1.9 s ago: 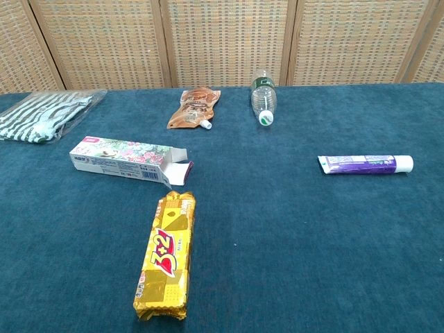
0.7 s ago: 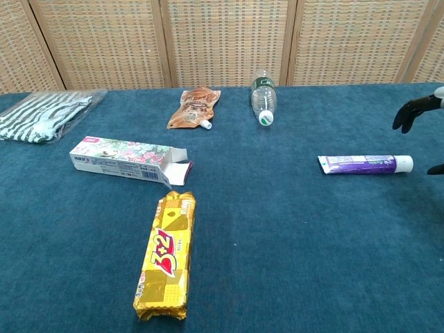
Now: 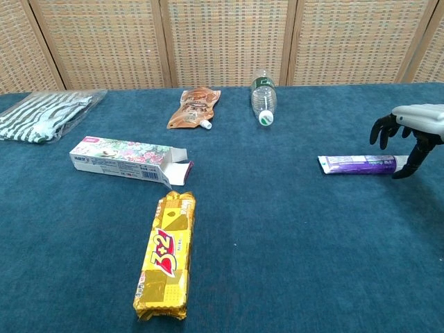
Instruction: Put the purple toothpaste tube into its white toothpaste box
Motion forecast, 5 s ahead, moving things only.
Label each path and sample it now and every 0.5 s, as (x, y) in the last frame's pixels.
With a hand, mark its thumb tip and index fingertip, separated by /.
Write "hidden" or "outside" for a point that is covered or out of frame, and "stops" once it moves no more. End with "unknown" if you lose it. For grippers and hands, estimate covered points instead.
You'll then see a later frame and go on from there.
purple toothpaste tube: (366, 164) (366, 164) (366, 163) (378, 155) (402, 141) (422, 130) (433, 125) (436, 124) (433, 113) (427, 91) (415, 98)
white floral toothpaste box: (126, 160) (126, 160) (126, 160) (126, 160) (126, 160) (126, 160) (126, 160) (142, 147) (194, 103) (255, 95) (278, 99)
left robot hand: outside outside outside (0, 121)/(3, 60) (59, 143)/(100, 82) (106, 175)/(155, 123) (117, 177)/(152, 142) (135, 159)/(162, 130) (184, 116)/(214, 84) (243, 110)/(274, 76) (269, 115)/(299, 79)
right robot hand: (393, 177)/(372, 143) (382, 174)/(367, 149) (376, 172)/(366, 153) (386, 163)/(378, 144) (415, 150)/(406, 130) (437, 139)/(427, 119) (443, 134)/(440, 114) (443, 132)/(443, 112) (443, 121)/(443, 99) (443, 97)/(443, 74) (441, 106)/(429, 83)

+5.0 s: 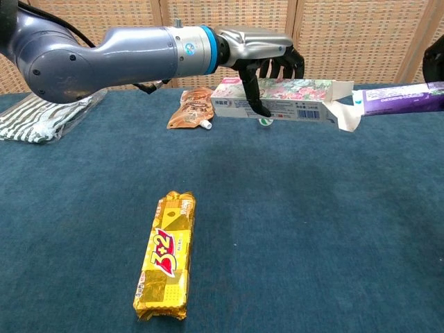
purple toothpaste tube: (415, 98) (405, 96) (399, 94) (411, 96) (408, 102) (403, 104) (397, 103) (389, 100) (389, 94) hidden hidden
white floral toothpaste box: (278, 99) (292, 99) (298, 97) (300, 102) (309, 109) (316, 113) (325, 113) (336, 113) (348, 115) (363, 111) (347, 112)
left robot hand: (269, 115)/(299, 79) (283, 115)/(312, 78) (290, 115)/(317, 77) (290, 120)/(318, 81) (299, 127)/(326, 88) (306, 132)/(333, 92) (315, 131)/(339, 92) (327, 131)/(347, 90) (343, 132)/(355, 89) (365, 127)/(365, 83) (350, 125)/(348, 83)
right robot hand: (441, 106)/(429, 83) (428, 105)/(416, 81) (417, 105)/(404, 79) (432, 104)/(418, 80) (432, 110)/(417, 87) (426, 110)/(412, 89) (420, 109)/(406, 87) (415, 105)/(400, 84) (413, 86)/(399, 63) (395, 44)/(388, 6) outside

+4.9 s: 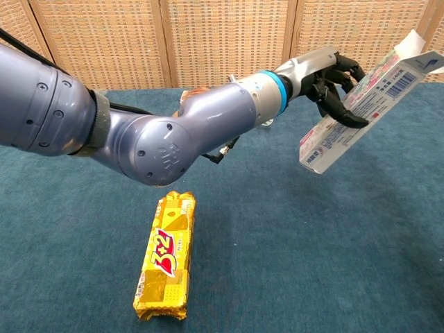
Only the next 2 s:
white floral toothpaste box: (364, 110) (280, 120) (206, 135) (197, 151) (196, 154)
left robot hand: (367, 123)/(364, 80) (280, 134)/(288, 96) (203, 147)/(220, 114) (194, 154)/(223, 110) (130, 109)/(156, 47)

